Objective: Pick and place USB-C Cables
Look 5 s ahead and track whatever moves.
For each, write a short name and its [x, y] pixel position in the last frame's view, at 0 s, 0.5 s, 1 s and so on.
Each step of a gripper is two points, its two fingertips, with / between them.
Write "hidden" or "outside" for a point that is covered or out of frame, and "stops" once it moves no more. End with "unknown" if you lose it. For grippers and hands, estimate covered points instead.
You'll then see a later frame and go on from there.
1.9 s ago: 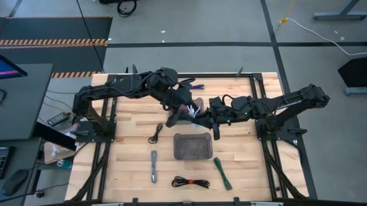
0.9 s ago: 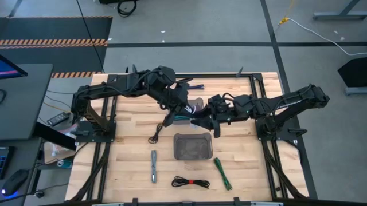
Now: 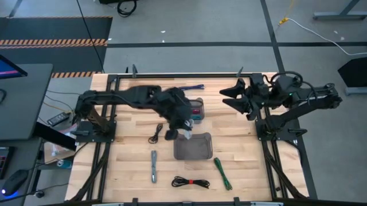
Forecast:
white coiled cable: [188, 128] [196, 142] [198, 144] [198, 145] [187, 153] [181, 151] [181, 150] [183, 149] [185, 149] [188, 150] [190, 151]
gray plastic container: [193, 146] [193, 146] [193, 146] [193, 146] [193, 147] [189, 151] stops
robot's left gripper: [192, 128]/[192, 130] [200, 142]/[200, 143] [202, 147]/[201, 148] [201, 148]/[201, 149] [189, 155]/[189, 156] [181, 153]/[180, 154] [182, 153]/[179, 155] [188, 152]/[183, 156] [190, 152]/[185, 156] [194, 147]/[187, 155] [195, 148]/[188, 157]
robot's right gripper: [223, 100]/[220, 92] [230, 99]/[226, 90] [240, 94]/[235, 85] stops

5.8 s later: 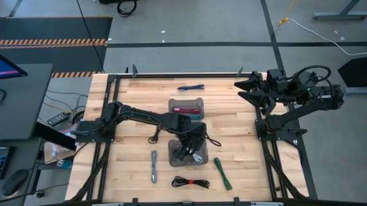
white coiled cable: [194, 154] [194, 154] [194, 154] [194, 154] [194, 154] [194, 154] [194, 154] hidden hidden hidden [188, 145]
robot's left gripper: [195, 146]/[189, 155] [197, 143]/[190, 152] [194, 151]/[193, 151] [194, 152]/[191, 154] [196, 151]/[191, 155] [195, 154]/[190, 157] [197, 152]/[192, 155] [196, 152]/[193, 155] [192, 146]/[191, 148] [187, 141]/[187, 143] [187, 141]/[188, 143]
robot's right gripper: [238, 93]/[235, 84] [239, 93]/[235, 85] [239, 93]/[235, 84] [239, 93]/[235, 84] [240, 91]/[236, 83] [243, 90]/[238, 81] [245, 91]/[239, 82] [246, 91]/[241, 82] stops

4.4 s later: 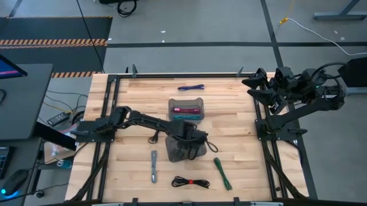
green coiled cable: [222, 174] [222, 174] [222, 174] [222, 174] [222, 174] [222, 174] [222, 174] [222, 174] [222, 174] [222, 173] [219, 165]
robot's left gripper: [187, 142]/[186, 144] [187, 141]/[188, 143] [188, 140]/[189, 145] [191, 132]/[191, 137] [178, 98]/[180, 104] [161, 88]/[163, 94] [157, 87]/[159, 94] stops
robot's right gripper: [248, 91]/[242, 81] [248, 92]/[242, 82] [249, 93]/[243, 84] [245, 95]/[240, 86] [231, 106]/[231, 101] [218, 138]/[222, 134] [222, 164]/[229, 160] [218, 178]/[225, 175] [216, 177]/[224, 174] [224, 174]/[225, 173] [223, 170]/[223, 170]

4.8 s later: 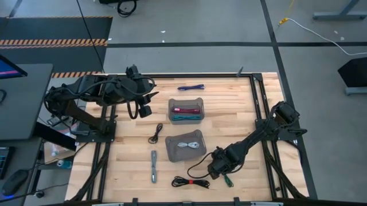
white coiled cable: [188, 145] [188, 145] [188, 145] [188, 145] hidden hidden [190, 144] [192, 140] stops
gray plastic container: [186, 146] [186, 146] [186, 146] [186, 146] [186, 146] [186, 146] [188, 145] [190, 141] stops
green coiled cable: [222, 172] [214, 154] [206, 144] [197, 137] [188, 144] [185, 144] [187, 142] [187, 131] [190, 140] [191, 147] [191, 147]
robot's left gripper: [156, 86]/[158, 92] [156, 86]/[158, 92] [155, 86]/[157, 93] [154, 87]/[156, 93] [154, 87]/[157, 93] [154, 87]/[156, 93] [153, 87]/[156, 93] [153, 87]/[155, 94] [153, 87]/[155, 94] [153, 87]/[155, 94] [151, 91]/[153, 97]
robot's right gripper: [223, 172]/[224, 172] [214, 154]/[214, 154] [209, 127]/[209, 127] [198, 140]/[198, 140] [188, 146]/[188, 146] [186, 145]/[186, 144] [188, 144]/[188, 144] [188, 130]/[187, 130] [192, 140]/[192, 140] [192, 144]/[191, 140] [186, 125]/[185, 121]

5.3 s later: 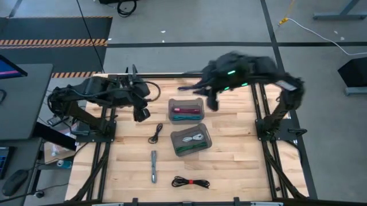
black cable with red tie: [190, 183] [190, 183] [190, 183] [190, 183] [190, 183] [190, 183] [191, 183] [191, 183] [191, 184] [195, 181] [203, 165]
robot's left gripper: [148, 94]/[150, 100] [164, 112]/[165, 117] [175, 136]/[175, 142] [180, 171]/[179, 177] [192, 173]/[191, 178] [192, 173]/[191, 178] [193, 179]/[192, 185] [192, 180]/[191, 185] [191, 181]/[190, 187] [191, 177]/[191, 179] [200, 155]/[201, 158]
robot's right gripper: [193, 92]/[194, 87] [212, 78]/[213, 72] [206, 82]/[206, 77] [207, 79]/[208, 74] [211, 81]/[211, 76] stops

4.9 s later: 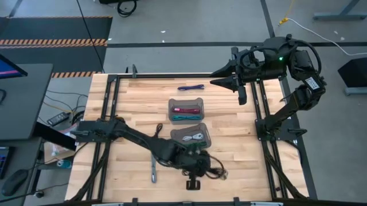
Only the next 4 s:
black cable with red tie: [205, 172] [195, 140] [193, 142] stops
robot's left gripper: [204, 167]/[204, 170] [192, 132]/[193, 134] [190, 138]/[191, 140] [191, 139]/[192, 141] [188, 135]/[191, 143] [178, 130]/[181, 136] [171, 121]/[175, 128] [142, 114]/[145, 117] [157, 135]/[161, 138]
robot's right gripper: [211, 83]/[210, 77] [211, 82]/[210, 77] [213, 81]/[212, 76] [218, 79]/[217, 73] [220, 79]/[219, 73] [220, 82]/[219, 76] stops

